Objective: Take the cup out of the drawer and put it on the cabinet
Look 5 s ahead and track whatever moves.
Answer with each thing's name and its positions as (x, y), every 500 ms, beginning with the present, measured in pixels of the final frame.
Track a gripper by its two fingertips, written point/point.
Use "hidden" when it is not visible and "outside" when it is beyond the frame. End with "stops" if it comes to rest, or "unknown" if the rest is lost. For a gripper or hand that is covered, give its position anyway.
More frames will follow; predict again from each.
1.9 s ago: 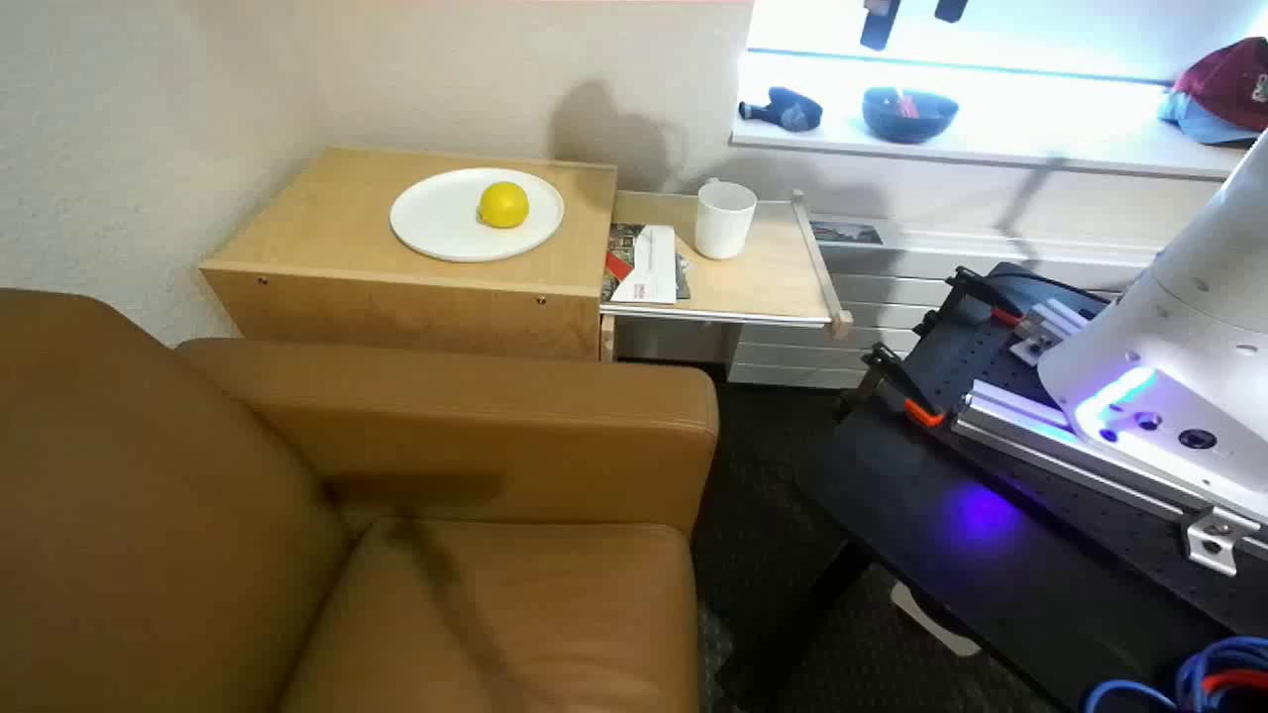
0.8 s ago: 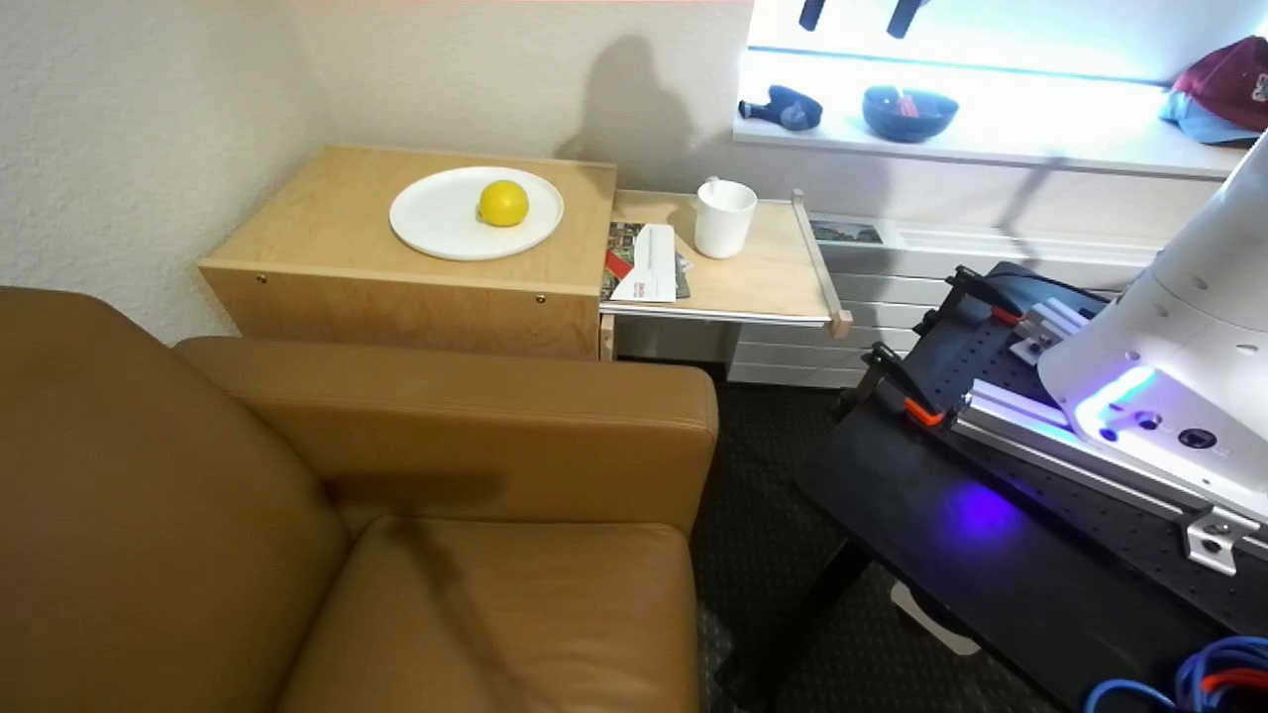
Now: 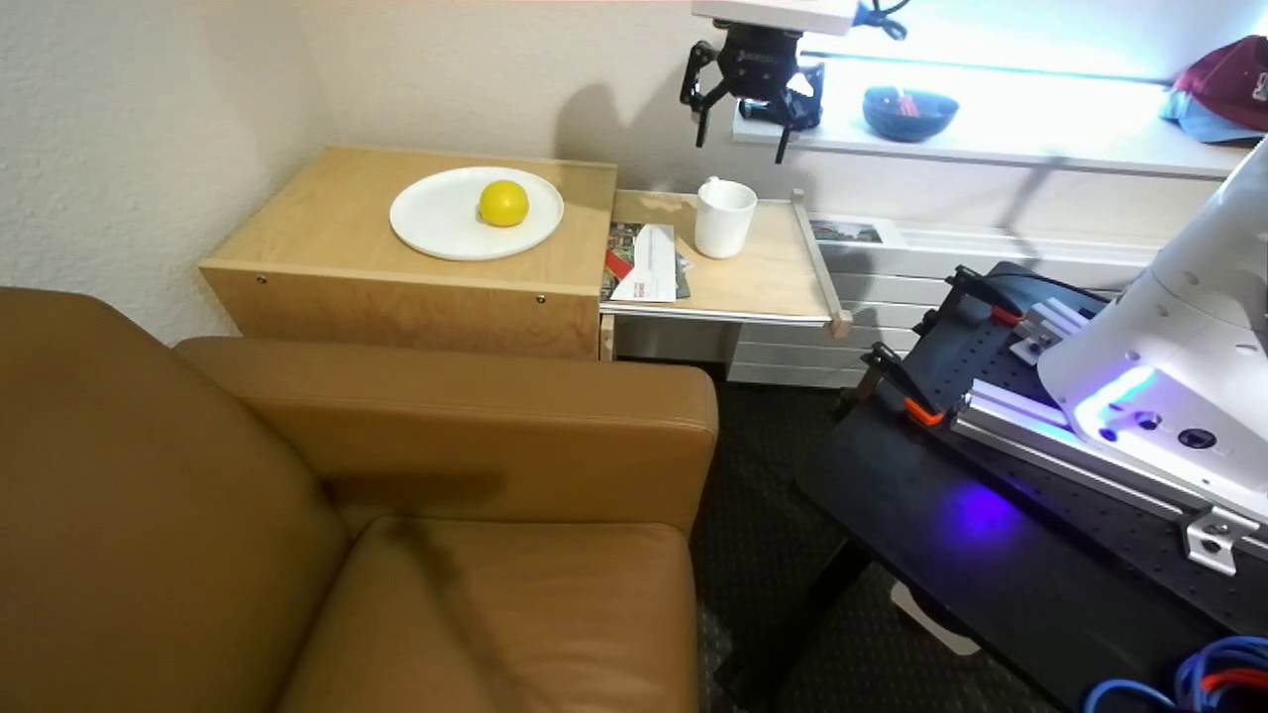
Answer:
white mug: (723, 218) (723, 218) (723, 218) (723, 218) (723, 218) (723, 218) (724, 219) (731, 223) (741, 226) (738, 151) (721, 103)
gripper: (775, 159)/(703, 145) (740, 165)/(687, 144) (735, 168)/(687, 143) (714, 180)/(674, 151) (719, 199)/(681, 171) (727, 212)/(690, 185) (721, 212)/(696, 194) (714, 209)/(709, 205) (721, 210)/(719, 209) (713, 131)/(710, 130) (694, 89)/(690, 88)

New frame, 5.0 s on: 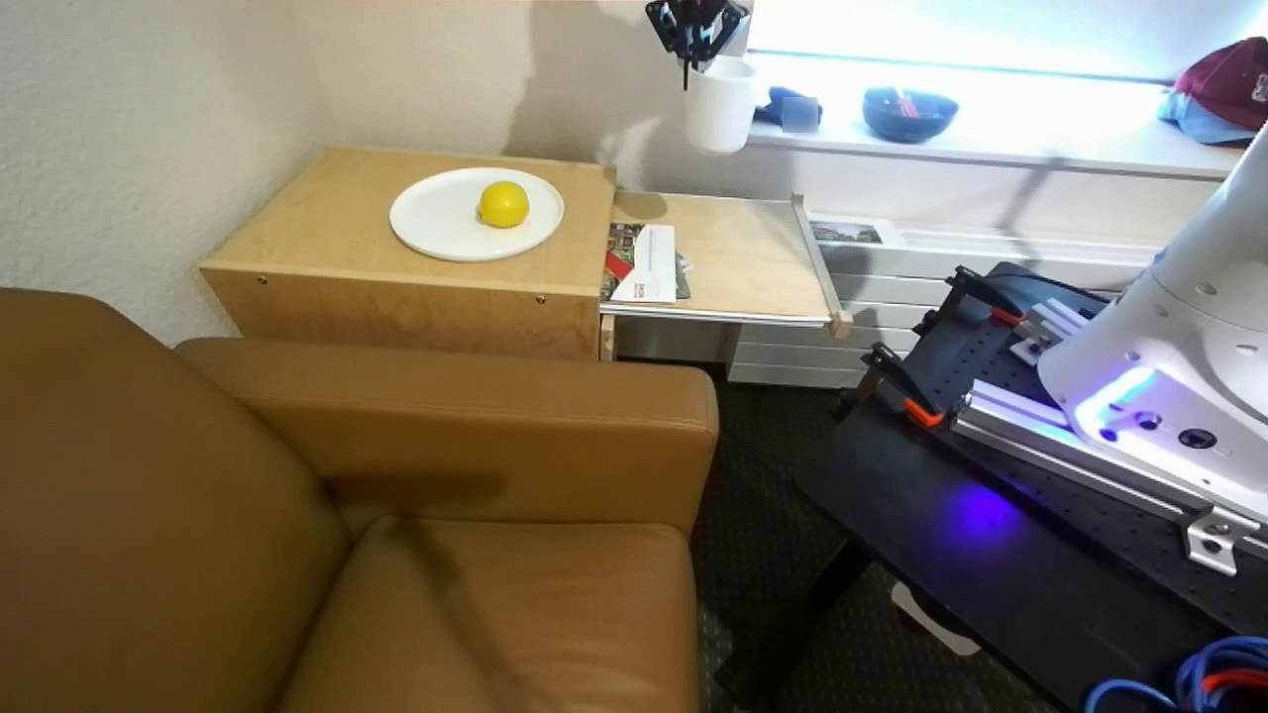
white mug: (721, 103) (663, 146) (614, 155) (599, 157) (583, 153) (576, 148) (572, 151) (581, 156) stops
gripper: (694, 89)/(690, 88) (661, 134)/(658, 133) (599, 137)/(597, 135) (596, 139)/(595, 138) (583, 135)/(583, 134) (586, 132)/(587, 130) (582, 140)/(583, 139) (598, 143)/(599, 142) (593, 148)/(594, 147) (589, 145)/(591, 144) (581, 155)/(594, 144)

